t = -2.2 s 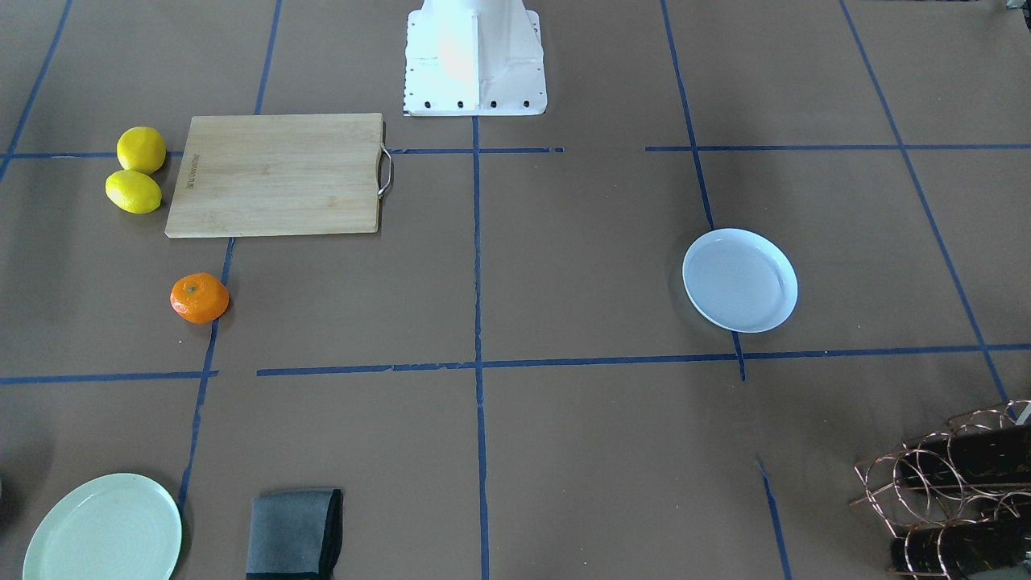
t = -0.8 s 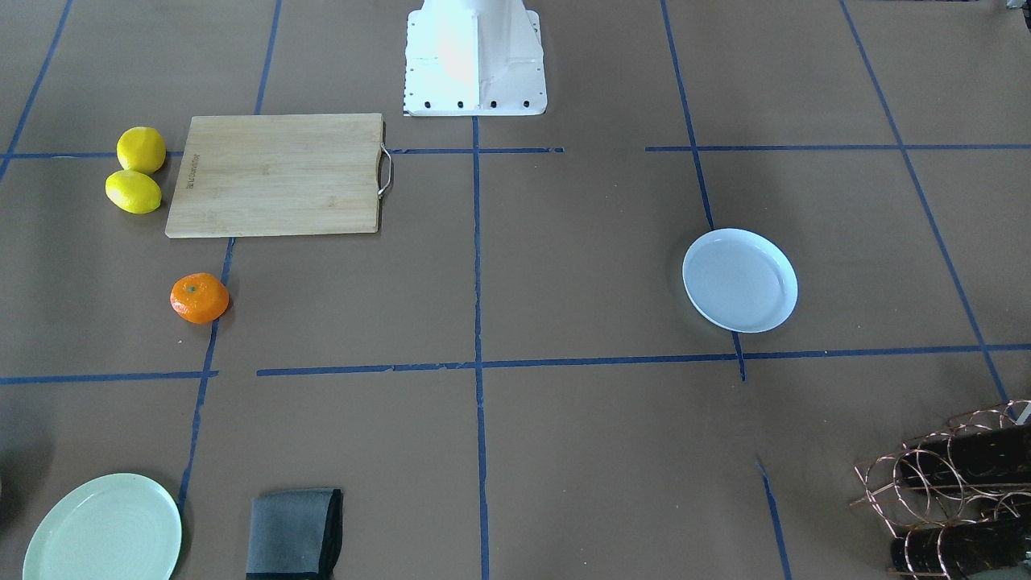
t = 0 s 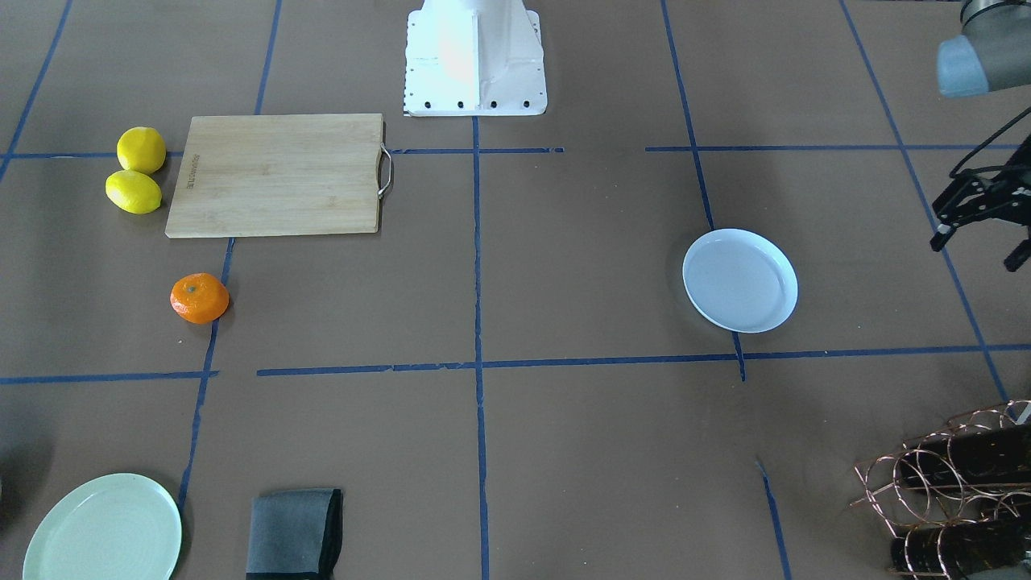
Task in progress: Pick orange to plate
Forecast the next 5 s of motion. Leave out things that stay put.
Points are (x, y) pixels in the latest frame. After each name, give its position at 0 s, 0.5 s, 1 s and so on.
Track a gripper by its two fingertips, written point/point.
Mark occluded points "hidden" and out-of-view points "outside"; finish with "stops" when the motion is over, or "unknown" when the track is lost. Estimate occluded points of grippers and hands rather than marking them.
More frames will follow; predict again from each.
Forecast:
pale blue plate: (739, 280) (739, 280) (739, 280) (736, 286) (717, 289) (669, 292) (545, 304) (480, 305) (473, 300) stops
robot's left gripper: (1007, 269)/(938, 250) (876, 279)/(829, 274) (814, 285)/(786, 286) (794, 290)/(771, 290) (776, 288)/(775, 288) (711, 303)/(710, 303) (576, 310)/(575, 310) (531, 297)/(530, 297) (547, 296)/(519, 295) (667, 288)/(606, 277) (941, 265)/(868, 255)

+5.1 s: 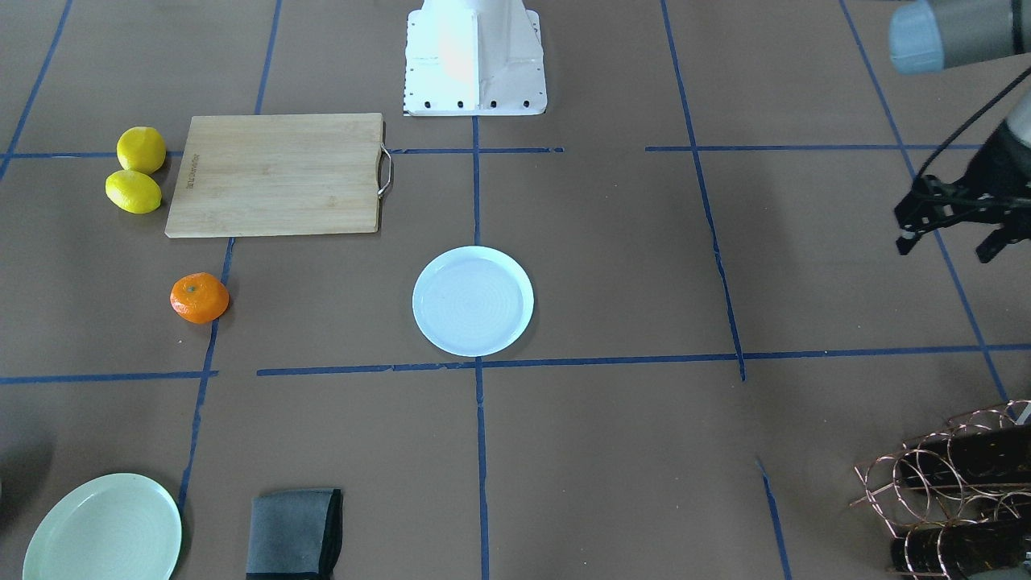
orange: (200, 298) (200, 298) (200, 298) (200, 298) (200, 298) (204, 299) (212, 300) (245, 301) (332, 301) (420, 301) (470, 301)
robot's left gripper: (972, 260)/(898, 251) outside outside outside stops
robot's right gripper: outside (59, 233)/outside (145, 253)/(73, 281) (202, 288)/(137, 311) (223, 292)/(162, 312) (228, 293)/(168, 312) (239, 297)/(191, 313) (347, 290)/(300, 304) (471, 295)/(425, 301) (494, 301)/(449, 305) (501, 297)/(445, 303)

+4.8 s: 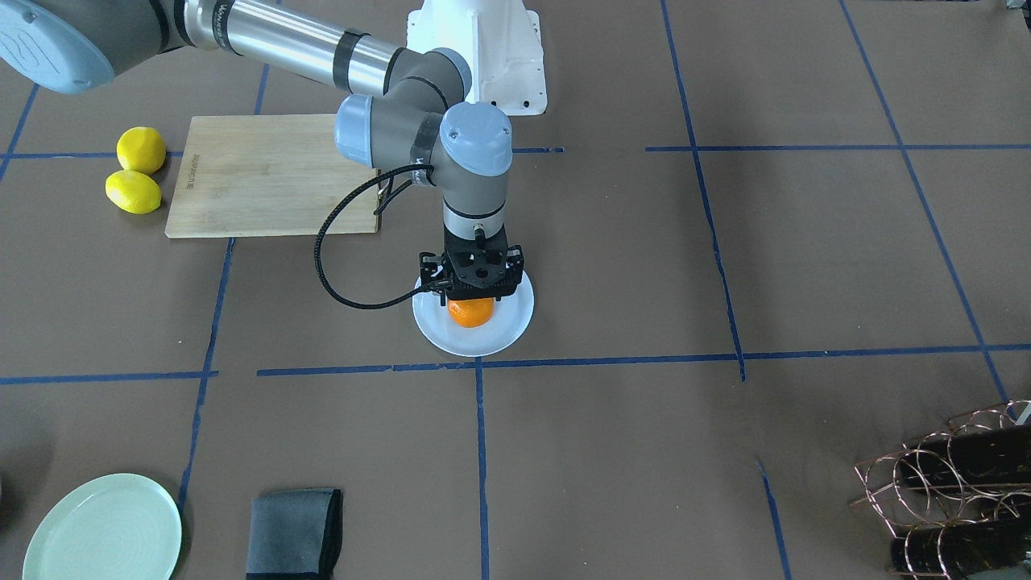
robot's right gripper: (496, 300)/(448, 305) (504, 295)/(446, 302) (435, 302)/(367, 317) (185, 305)/(101, 339) outside outside outside outside outside stops

